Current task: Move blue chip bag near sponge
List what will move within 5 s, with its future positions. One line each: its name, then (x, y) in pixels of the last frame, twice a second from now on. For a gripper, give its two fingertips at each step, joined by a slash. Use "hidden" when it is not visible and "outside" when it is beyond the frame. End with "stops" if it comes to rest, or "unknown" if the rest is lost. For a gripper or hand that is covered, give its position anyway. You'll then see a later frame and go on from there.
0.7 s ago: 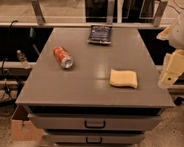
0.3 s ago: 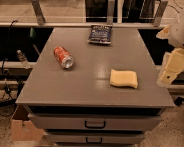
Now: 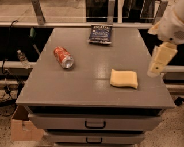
robot gripper with cream fingers: (152, 75)/(149, 32) (137, 60)/(137, 26) (124, 50)/(129, 23) (114, 47)/(121, 25) (111, 46)/(119, 26) (107, 47)/(117, 28) (99, 47)/(111, 30) (97, 44)/(109, 30) (97, 41)/(105, 32) (100, 37)/(102, 34) (101, 33)/(103, 31)

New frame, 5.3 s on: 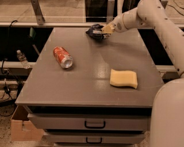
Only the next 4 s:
blue chip bag: (99, 32) (100, 34) (104, 43) (115, 50) (121, 53) (122, 56) (124, 57) stops
robot gripper with cream fingers: (102, 30)/(103, 28) (106, 31)/(107, 29) (113, 39)/(114, 36) (124, 49)/(125, 45) (131, 55)/(132, 51) (134, 61)/(133, 51) (140, 69)/(133, 42) (150, 61)/(146, 30) (161, 54)/(158, 18)

